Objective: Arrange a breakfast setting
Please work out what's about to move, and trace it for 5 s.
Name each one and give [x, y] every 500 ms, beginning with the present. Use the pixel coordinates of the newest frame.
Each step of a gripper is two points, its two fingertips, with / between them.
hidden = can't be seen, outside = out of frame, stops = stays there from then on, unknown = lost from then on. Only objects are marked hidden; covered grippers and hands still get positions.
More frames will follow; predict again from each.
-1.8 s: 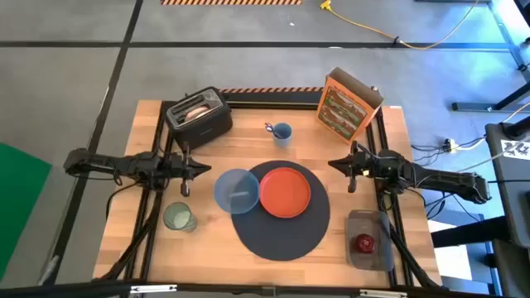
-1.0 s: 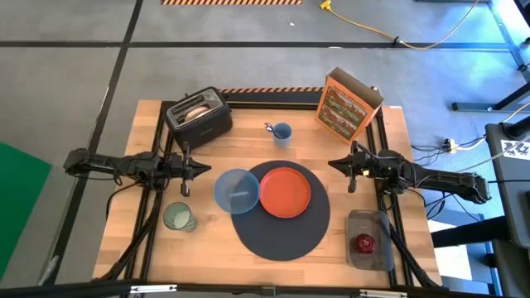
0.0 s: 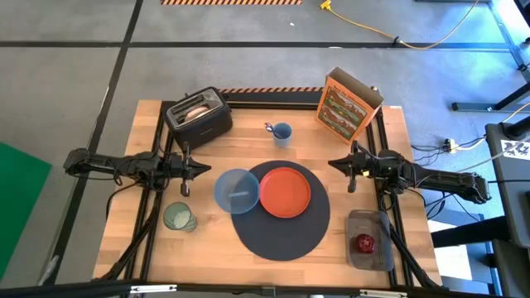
robot's left gripper: [212, 168]/[212, 168] [212, 168]/[212, 168] [210, 163]/[210, 163] [206, 149]/[206, 150] [207, 144]/[210, 153] [210, 136]/[215, 148] [217, 140]/[221, 151] stops
robot's right gripper: [328, 163]/[328, 163] [328, 163]/[328, 163] [332, 148]/[333, 148] [332, 138]/[340, 128] [336, 123]/[348, 111] [368, 94]/[387, 84] [373, 95]/[390, 87] [371, 91]/[385, 84] [370, 101]/[381, 95] [362, 106]/[372, 99] [360, 109]/[367, 104]

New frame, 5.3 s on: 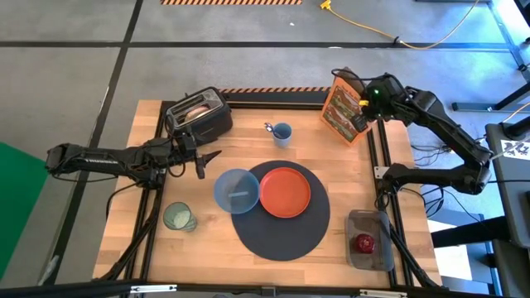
orange cereal box: [352, 107] [341, 94] [315, 117] [290, 138] [275, 144] [274, 146] [265, 153] [233, 159] [213, 155] [213, 159] [212, 161]
robot's left gripper: [219, 139]/[222, 151] [223, 139]/[227, 150] [227, 135]/[232, 151] [234, 139]/[236, 164] [243, 143]/[245, 168] [248, 148]/[249, 166] [238, 149]/[238, 166] [201, 153]/[198, 170] [176, 143]/[172, 159] [173, 141]/[169, 157] [182, 143]/[176, 158]
robot's right gripper: [363, 109]/[363, 108] [359, 96]/[359, 96] [345, 100]/[345, 100] [314, 133]/[314, 133] [303, 143]/[303, 143] [303, 148]/[303, 148] [308, 137]/[309, 124] [321, 125]/[326, 111] [317, 136]/[324, 127] [314, 141]/[321, 133] [313, 142]/[320, 134]

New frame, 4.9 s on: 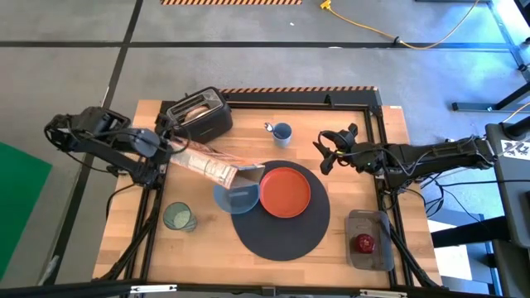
orange cereal box: [213, 163] [209, 155] [190, 131] [198, 140] [201, 146] [199, 148] [198, 150] [200, 153] [202, 155] [203, 156] [195, 158]
robot's left gripper: [182, 143]/[176, 158] [175, 135]/[171, 151] [160, 113]/[159, 129] [167, 122]/[164, 137] [172, 127]/[167, 140] [172, 124]/[166, 137] [172, 126]/[166, 137] [174, 127]/[166, 136] [179, 130]/[170, 138] [182, 131]/[172, 138] [183, 134]/[173, 140]
robot's right gripper: [313, 142]/[320, 134] [313, 141]/[320, 133] [311, 141]/[318, 133] [303, 146]/[310, 138] [304, 144]/[311, 136] [299, 145]/[306, 137] [289, 147]/[295, 138] stops

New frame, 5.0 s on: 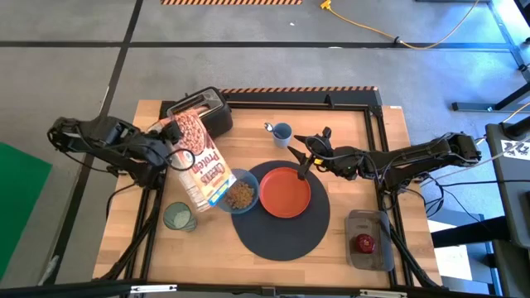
robot's left gripper: [183, 134]/[173, 140] [182, 133]/[174, 141] [180, 134]/[173, 144] [176, 134]/[169, 145] [176, 136]/[169, 147] stops
robot's right gripper: [287, 146]/[294, 137] [287, 147]/[293, 138] [285, 151]/[290, 142] [283, 155]/[287, 146] [262, 169]/[265, 157] [241, 178]/[244, 166] [239, 183]/[241, 171] [237, 182]/[240, 171] [228, 175]/[230, 168] [222, 172]/[222, 172] [219, 170]/[219, 170]

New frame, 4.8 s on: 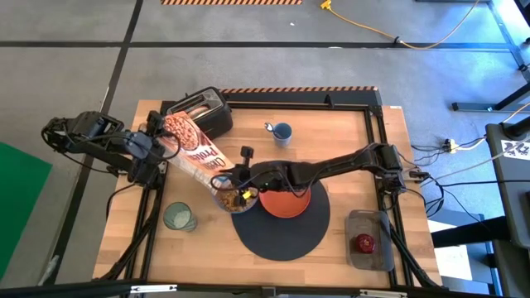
orange cereal box: [200, 151] [200, 149] [201, 150] [205, 156] [219, 137] [253, 141] [286, 139] [309, 130] [317, 123] [316, 123] [316, 128]
robot's left gripper: [175, 137]/[170, 149] [175, 140]/[171, 154] [174, 140]/[171, 154] [175, 145]/[172, 159] [196, 137]/[196, 153] [226, 137]/[228, 152] [273, 135]/[276, 148] [283, 123]/[288, 136] [291, 116]/[294, 128] [293, 122]/[294, 132] [294, 126]/[294, 135]
robot's right gripper: [220, 171]/[220, 170] [221, 171]/[221, 171] [222, 167]/[222, 167] [222, 155]/[222, 155] [238, 129]/[238, 129] [259, 129]/[259, 129] [296, 124]/[296, 124] [319, 104]/[319, 104] [324, 92]/[324, 92] [320, 101]/[320, 101] [316, 117]/[315, 111]

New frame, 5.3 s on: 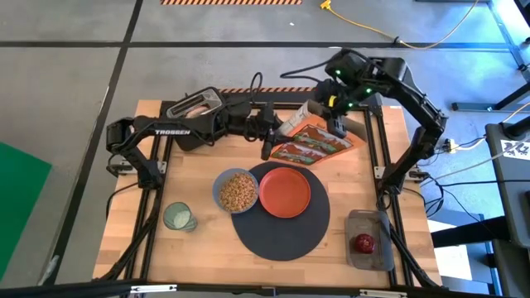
orange cereal box: [316, 133] [314, 142] [320, 143] [328, 136] [335, 129] [345, 117] [349, 112] [349, 112] [349, 113] stops
light blue cup: hidden [282, 134] [282, 134] [281, 134] [280, 134] [272, 135] [259, 141] stops
robot's left gripper: [295, 130]/[295, 139] [294, 136]/[294, 148] [287, 148]/[288, 165] [272, 124]/[275, 142] [264, 121]/[269, 139] [251, 118]/[258, 136] [250, 117]/[256, 136] [249, 117]/[256, 136] [247, 119]/[254, 137] stops
robot's right gripper: [313, 125]/[313, 121] [314, 125]/[314, 125] [319, 121]/[319, 121] [335, 110]/[335, 110] [338, 103]/[338, 103] [349, 103]/[349, 103] [355, 97]/[355, 97] [355, 95]/[355, 95] [349, 98]/[350, 98] [351, 98]/[356, 94] [356, 93]/[363, 87]

